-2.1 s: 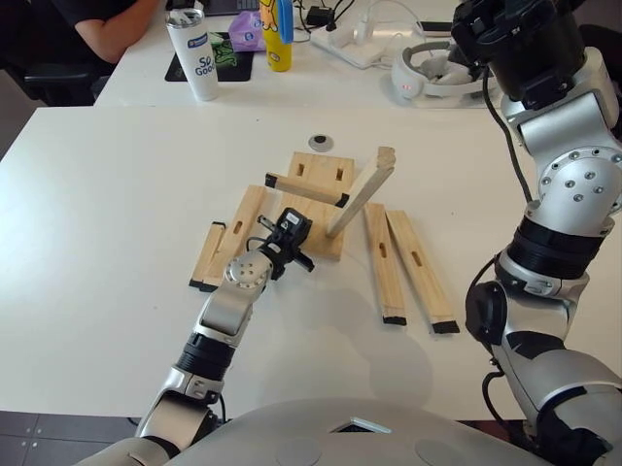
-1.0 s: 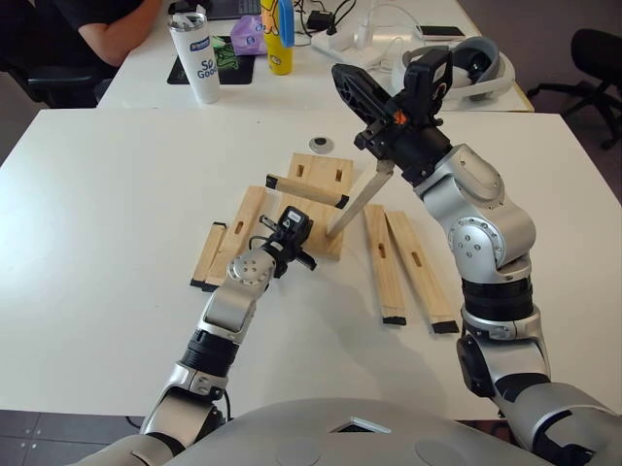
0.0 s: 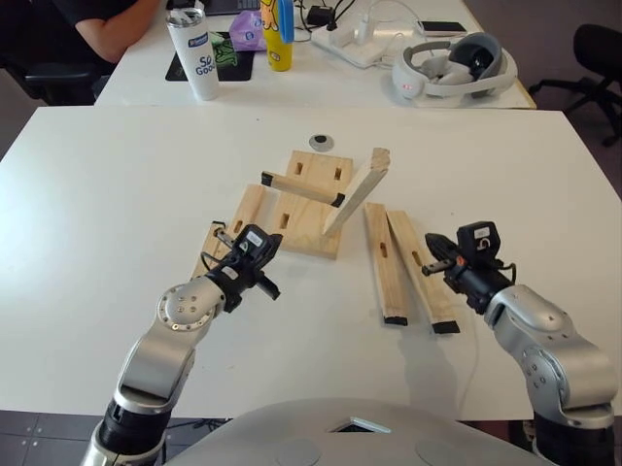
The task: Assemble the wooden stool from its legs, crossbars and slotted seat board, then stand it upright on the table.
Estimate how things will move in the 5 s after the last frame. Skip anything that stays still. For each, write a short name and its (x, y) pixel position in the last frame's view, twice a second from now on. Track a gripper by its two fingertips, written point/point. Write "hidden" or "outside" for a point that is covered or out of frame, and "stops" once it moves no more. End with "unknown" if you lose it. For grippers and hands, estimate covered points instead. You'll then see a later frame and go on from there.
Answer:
long wooden leg: (385, 263) (385, 263) (385, 263) (385, 263) (399, 188) (466, 20) (460, 27) (452, 41) (425, 51) (399, 61) (391, 71)
left gripper: (276, 234)/(282, 237) (283, 228)/(289, 231) (290, 222)/(297, 225) (297, 217)/(304, 219) (302, 218)/(309, 221) (286, 65)/(306, 72) (267, 0)/(292, 0) (289, 0)/(313, 0) (299, 0)/(323, 0) (309, 0)/(333, 0) (319, 0)/(335, 0)
right gripper: (426, 237)/(430, 233) (409, 253)/(421, 249) (391, 269)/(413, 265) (374, 284)/(404, 282) (387, 205)/(416, 203) (456, 36)/(482, 37) (463, 8)/(489, 9) (456, 49)/(480, 50) (445, 89)/(465, 75) (433, 130)/(450, 100) (429, 148)/(445, 115)

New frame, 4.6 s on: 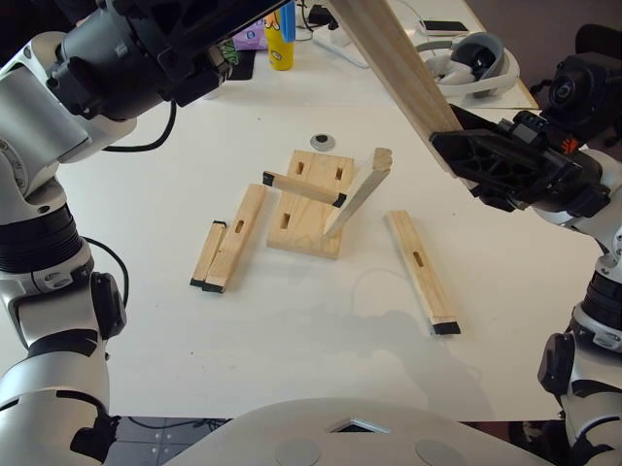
slotted wooden seat board: (312, 203) (312, 203) (312, 203) (312, 203) (312, 203) (312, 203) (325, 190) stops
long wooden leg: (357, 194) (357, 194) (357, 194) (357, 194) (357, 194) (357, 194) (388, 169) stops
short wooden crossbar: (303, 189) (303, 189) (303, 189) (303, 189) (303, 189) (303, 189) (334, 175) stops
long wooden leg: (394, 63) (391, 74) (375, 68) (350, 52) hidden (201, 37) (196, 125) (233, 145) (264, 158) (272, 169) (271, 169)
long wooden leg: (423, 272) (423, 272) (423, 272) (423, 272) (423, 272) (422, 271) (442, 264) stops
left gripper: (311, 0)/(335, 0) (321, 0)/(335, 0) outside outside outside (160, 0)/(175, 0) (179, 95)/(202, 114) (218, 120)/(242, 137) (250, 134)/(273, 152) (258, 145)/(278, 166) (257, 144)/(276, 169)
right gripper: (431, 138)/(447, 105) (429, 150)/(445, 117) (409, 199)/(422, 168) (375, 273)/(385, 244) (302, 290)/(309, 275) (319, 264)/(321, 260) (355, 241)/(357, 237) (348, 229)/(351, 225) (333, 226)/(337, 222) (327, 227)/(331, 223) (327, 227)/(331, 223)

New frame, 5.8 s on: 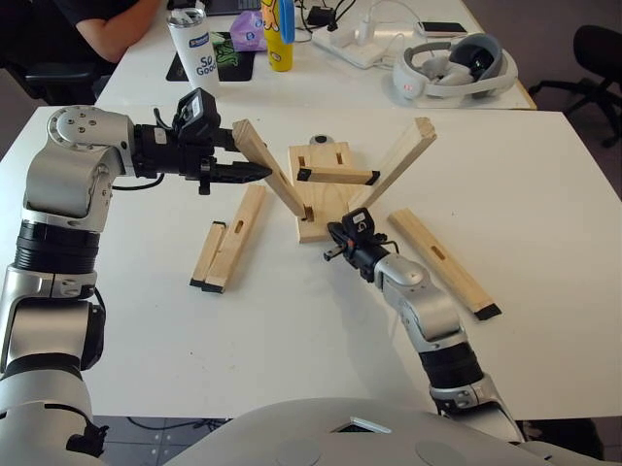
slotted wooden seat board: (325, 191) (325, 191) (325, 191) (325, 191) (326, 191) (329, 191) (331, 190) (332, 190) (333, 190) (339, 191) (345, 194)
long wooden leg: (391, 169) (390, 169) (390, 169) (390, 169) (392, 170) (396, 169) (399, 169) (400, 169) (402, 170) (407, 173) (415, 176)
short wooden crossbar: (338, 176) (338, 176) (338, 176) (338, 176) (339, 177) (342, 177) (345, 178) (345, 179) (347, 179) (352, 181) (360, 185)
long wooden leg: (270, 168) (276, 169) (282, 170) (287, 171) (289, 171) (293, 171) (295, 171) (295, 171) (296, 171) (302, 171) (309, 175)
left gripper: (255, 141)/(272, 172) (264, 141)/(279, 171) (273, 142)/(287, 170) (280, 143)/(293, 170) (283, 143)/(296, 170) (286, 143)/(299, 170) (288, 143)/(301, 170) (288, 143)/(301, 171) (291, 144)/(303, 171) (296, 145)/(308, 173) (305, 149)/(316, 177)
right gripper: (327, 226)/(330, 222) (326, 226)/(329, 222) (324, 225)/(328, 222) (320, 215)/(324, 211) (302, 165)/(307, 161) (306, 148)/(311, 145) (313, 146)/(317, 143) (318, 176)/(322, 173) (342, 210)/(346, 206) (328, 225)/(332, 221) (328, 231)/(332, 227)

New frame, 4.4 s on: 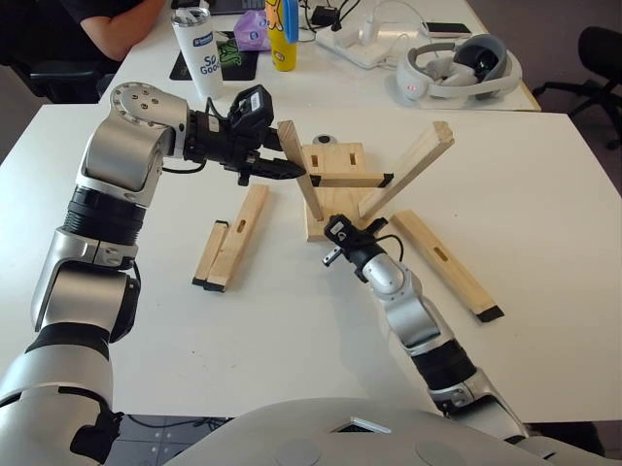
slotted wooden seat board: (337, 190) (344, 194) (362, 201) (374, 202) (351, 197) (319, 195) (316, 191) (314, 190) stops
long wooden leg: (405, 172) (414, 176) (434, 188) (438, 184) (412, 177) (383, 177) (373, 171) (368, 169) (367, 170) stops
short wooden crossbar: (351, 181) (359, 184) (379, 194) (379, 194) (353, 189) (328, 186) (320, 179) (316, 177) stops
long wooden leg: (300, 171) (308, 174) (330, 183) (327, 187) (301, 184) (277, 178) (270, 169) (267, 165) (265, 166) stops
left gripper: (294, 145)/(306, 172) (304, 148)/(315, 176) (325, 159)/(336, 186) (318, 167)/(328, 191) (291, 163)/(302, 188) (266, 155)/(280, 183) (232, 148)/(259, 176) (214, 111)/(241, 133) (207, 56)/(225, 66) (199, 0)/(209, 0) outside
right gripper: (328, 223)/(332, 219) (328, 231)/(332, 227) (319, 246)/(322, 242) (319, 262)/(322, 258) (332, 260)/(334, 256) (341, 250)/(345, 246) (338, 240)/(342, 236) (333, 230)/(337, 227) (325, 221)/(330, 218) (318, 212)/(323, 209) (315, 212)/(320, 209)

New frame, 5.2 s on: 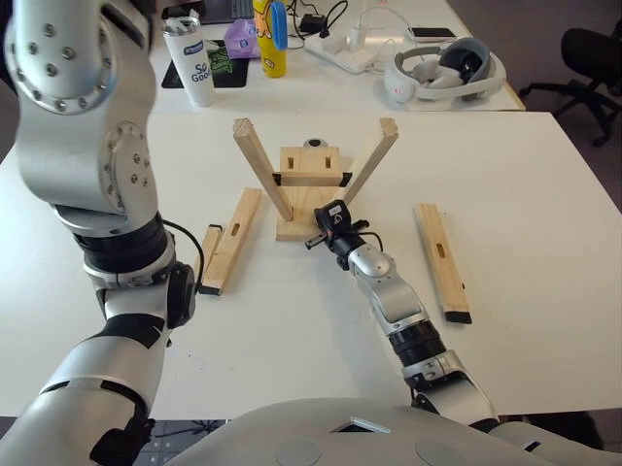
slotted wooden seat board: (310, 193) (307, 198) (306, 197) (306, 197) (308, 196) (309, 190) (311, 190) (310, 190) (308, 193) (314, 202) (344, 229)
long wooden leg: (363, 172) (360, 176) (358, 180) (358, 180) (361, 176) (360, 171) (363, 170) (362, 171) (352, 178) (327, 197) (315, 200)
short wooden crossbar: (311, 179) (310, 184) (305, 187) (305, 187) (307, 184) (308, 179) (312, 178) (311, 178) (302, 180) (288, 183) (313, 178)
long wooden leg: (262, 170) (260, 175) (254, 177) (254, 177) (257, 173) (259, 167) (263, 167) (262, 167) (254, 164) (250, 156) (308, 146)
left gripper: outside (260, 62)/(267, 64) (120, 16)/(127, 16) (139, 125)/(146, 124) (220, 133)/(225, 132) (155, 163)/(161, 163) (216, 201)/(222, 202) (256, 215)/(262, 217) (258, 215)/(264, 217) (249, 205)/(254, 207) (230, 202)/(236, 204)
right gripper: (314, 212)/(319, 209) (311, 216)/(316, 213) (298, 215)/(302, 212) (411, 187)/(417, 184) (393, 131)/(398, 128) (437, 165)/(443, 163) (383, 197)/(389, 195) (345, 223)/(349, 220) (336, 231)/(340, 228) (319, 248)/(322, 244) (326, 243)/(328, 239)

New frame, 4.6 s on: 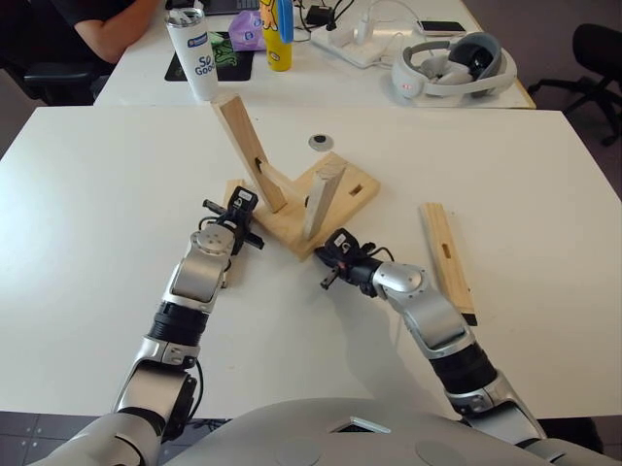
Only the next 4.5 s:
slotted wooden seat board: (316, 205) (354, 238) (369, 247) (372, 244) (374, 242) (374, 239) (373, 237) (359, 239) (338, 244) (326, 244)
long wooden leg: (321, 202) (313, 199) (312, 195) (314, 189) (316, 184) (316, 179) (317, 174) (308, 166) (295, 156) (287, 151)
short wooden crossbar: (284, 183) (323, 176) (338, 172) (341, 169) (344, 166) (347, 163) (349, 160) (345, 160) (339, 161) (333, 160)
long wooden leg: (249, 153) (329, 144) (359, 139) (364, 137) (370, 135) (373, 133) (377, 131) (380, 137) (383, 147) (381, 150)
left gripper: (246, 202)/(252, 204) (225, 202)/(230, 205) (245, 211)/(249, 214) (285, 224)/(289, 229) (323, 237)/(326, 242) (333, 241)/(335, 246) (342, 245)/(344, 250) (328, 241)/(330, 246) (303, 232)/(306, 237) (275, 191)/(279, 195)
right gripper: (314, 252)/(317, 249) (330, 239)/(332, 235) (349, 233)/(351, 230) (370, 231)/(371, 227) (390, 229)/(391, 225) (402, 227)/(402, 223) (413, 226)/(412, 222) (401, 234)/(400, 230) (376, 248)/(376, 244) (369, 229)/(370, 225)

